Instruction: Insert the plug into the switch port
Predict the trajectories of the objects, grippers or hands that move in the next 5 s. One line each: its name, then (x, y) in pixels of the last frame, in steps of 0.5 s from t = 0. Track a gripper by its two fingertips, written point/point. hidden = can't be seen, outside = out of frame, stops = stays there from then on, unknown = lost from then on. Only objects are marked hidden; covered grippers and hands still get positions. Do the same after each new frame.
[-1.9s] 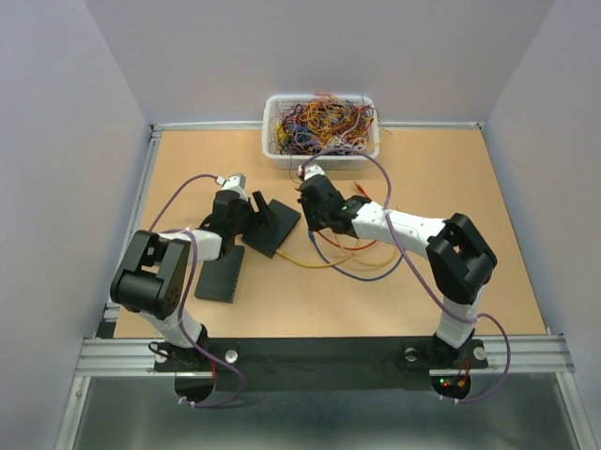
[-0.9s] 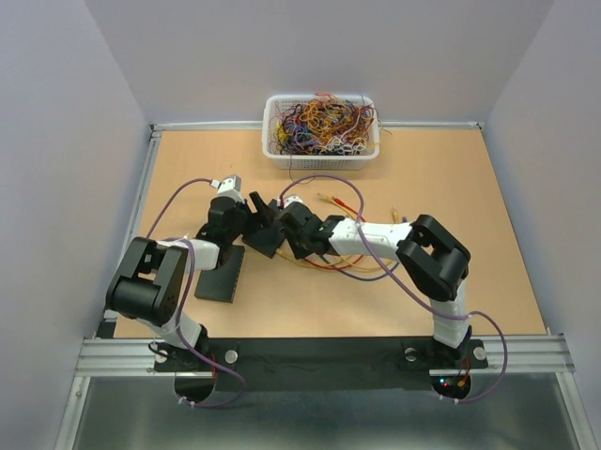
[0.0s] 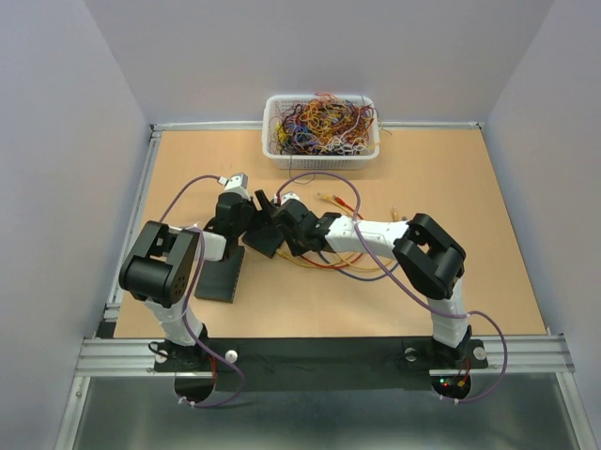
robot's left gripper: (259, 215)/(278, 211) (260, 214)/(280, 210) (261, 212)/(281, 209) (263, 212)/(283, 209) (263, 212)/(283, 209) (263, 212)/(283, 209) (266, 212)/(286, 210) (271, 213)/(290, 213) stops

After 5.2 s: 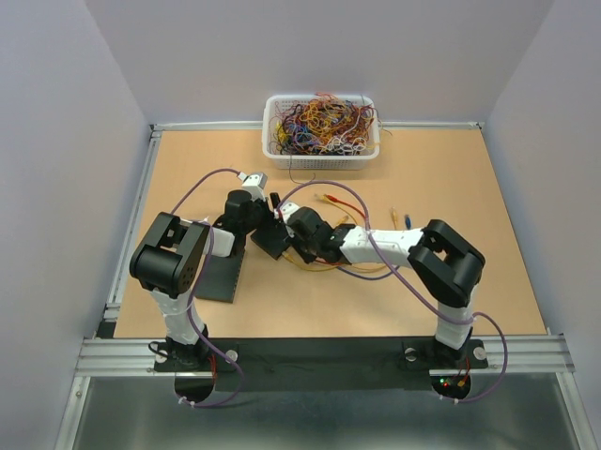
black network switch: (277, 230) (275, 229) (274, 228) (271, 224) (265, 218) (261, 216) (262, 219) (264, 227) (268, 238) stops
red ethernet cable: (339, 235) (337, 230) (337, 228) (333, 222) (326, 211) (323, 209) (322, 215) (319, 232) (316, 255) (318, 260) (318, 260)
yellow ethernet cable: (329, 240) (329, 239) (328, 238) (325, 232) (320, 220) (317, 218) (315, 223) (310, 239) (305, 259) stops
yellow ethernet cable: (366, 245) (366, 245) (366, 245) (364, 244) (362, 244) (362, 244) (362, 244) (358, 247) (353, 253) stops
robot's left gripper: (275, 214)/(292, 214) (274, 213)/(291, 214) (273, 213)/(290, 213) (268, 210)/(285, 209) (259, 206)/(277, 205) (254, 204)/(272, 203) (259, 202)/(277, 201) (268, 202)/(285, 202) (280, 205)/(295, 206) (285, 209)/(300, 210) (285, 209)/(300, 210)
robot's right gripper: (300, 252)/(300, 251) (303, 244)/(303, 244) (302, 244)/(302, 244) (299, 237)/(299, 237) (290, 230)/(290, 230) (284, 227)/(285, 227) (286, 230)/(287, 229) (278, 247)/(279, 247) (273, 249)/(282, 242) (298, 216)/(307, 211) (307, 232)/(315, 227)

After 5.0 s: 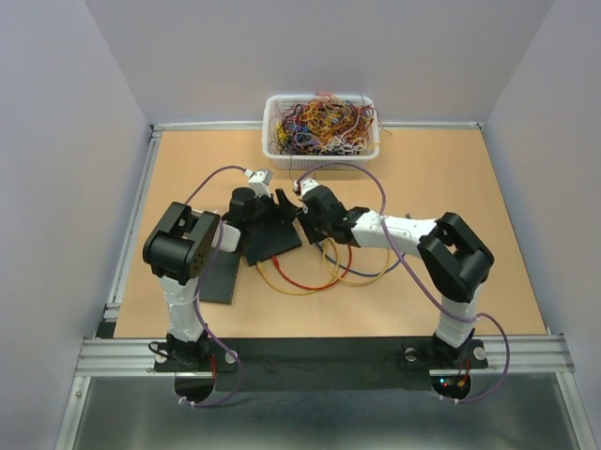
red ethernet cable: (318, 260) (318, 260) (318, 260) (321, 260) (323, 264) (323, 265) (322, 266) (322, 266) (331, 248) stops
yellow ethernet cable: (306, 263) (306, 263) (306, 263) (309, 264) (311, 267) (310, 269) (310, 269) (310, 269) (322, 256) stops
robot's left gripper: (285, 209)/(300, 210) (285, 210)/(300, 210) (285, 210)/(300, 210) (285, 210)/(300, 210) (286, 210)/(300, 210) (285, 210)/(300, 210) (285, 210)/(299, 209) (284, 210)/(298, 208) (281, 208)/(295, 206) (275, 208)/(291, 205) (260, 217)/(278, 212)
robot's right gripper: (307, 232)/(315, 227) (310, 237)/(317, 233) (312, 235)/(313, 234) (318, 242)/(318, 241) (312, 252)/(312, 251) (309, 261)/(310, 261) (303, 258)/(304, 257) (301, 255)/(302, 254) (305, 243)/(306, 243) (307, 246)/(308, 245) (310, 251)/(311, 251)

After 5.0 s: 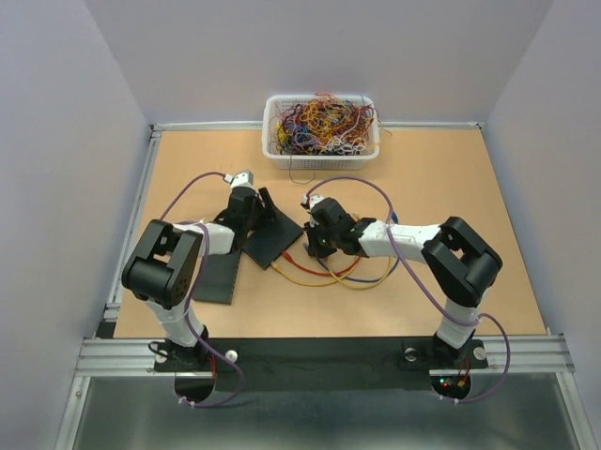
robot's right gripper: (310, 251)/(311, 251) (301, 250)/(302, 250) stops

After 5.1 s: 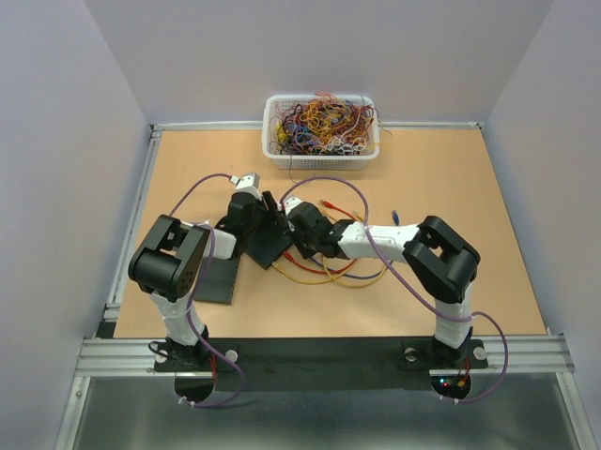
black network switch: (269, 240) (264, 234) (259, 230) (261, 231) (267, 236) (281, 242) (282, 243) (288, 240) (310, 219) (336, 199) (336, 199)
red ethernet cable: (331, 243) (324, 236) (318, 230) (319, 231) (323, 240) (333, 249) (335, 250) (340, 247) (361, 228) (387, 207) (387, 205)
blue ethernet cable: (352, 252) (350, 247) (347, 241) (347, 242) (348, 247) (356, 252) (359, 253) (365, 250) (386, 233) (412, 212) (412, 212)
yellow ethernet cable: (322, 253) (316, 247) (312, 240) (312, 242) (316, 249) (326, 258) (328, 259) (334, 256) (355, 236) (381, 216) (381, 215)
yellow ethernet cable: (357, 257) (351, 251) (347, 246) (348, 246) (349, 247) (353, 251) (354, 252) (359, 249) (377, 233) (402, 215) (402, 214)
robot's left gripper: (271, 215)/(285, 213) (267, 207)/(282, 206) (261, 205)/(275, 203) (264, 206)/(278, 204) (274, 210)/(288, 208) (285, 216)/(297, 215) (278, 226)/(292, 224) stops
robot's right gripper: (297, 248)/(298, 248) (289, 240)/(290, 240) (286, 235)/(287, 235) (284, 234)/(287, 231) (281, 230)/(292, 222) (289, 225)/(304, 217) (258, 287)/(265, 281) (262, 278)/(271, 273) (286, 247)/(295, 244) (316, 225)/(325, 223) (331, 209)/(340, 206)

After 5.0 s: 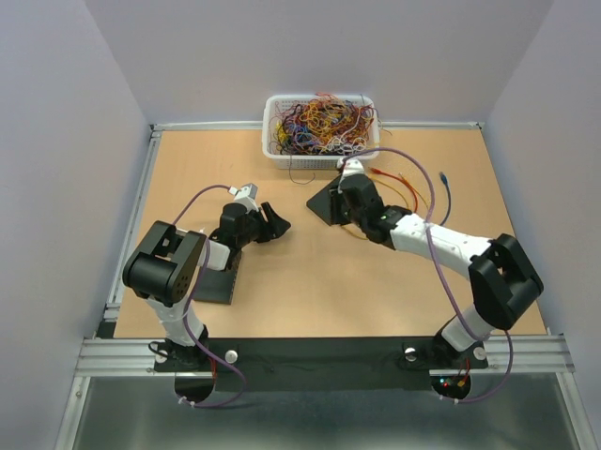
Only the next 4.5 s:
yellow ethernet cable: (402, 214) (402, 214) (402, 214) (402, 214) (381, 223) (375, 251) (375, 257) (375, 257) (373, 256) (365, 252)
robot's left gripper: (276, 226)/(289, 224) (276, 226)/(289, 224) (276, 226)/(289, 224) (276, 226)/(289, 224) (276, 226)/(289, 224) (278, 243)/(289, 243) (283, 243)/(292, 243) (283, 244)/(292, 244) (283, 245)/(292, 245) (285, 249)/(294, 249)
robot's right gripper: (331, 208)/(340, 206) (371, 210)/(379, 210) (369, 219)/(375, 219) (372, 221)/(372, 221) (352, 223)/(352, 223) (328, 254)/(328, 254) (336, 246)/(343, 245) (337, 245)/(348, 244) (336, 254)/(342, 253) (331, 258)/(331, 258)

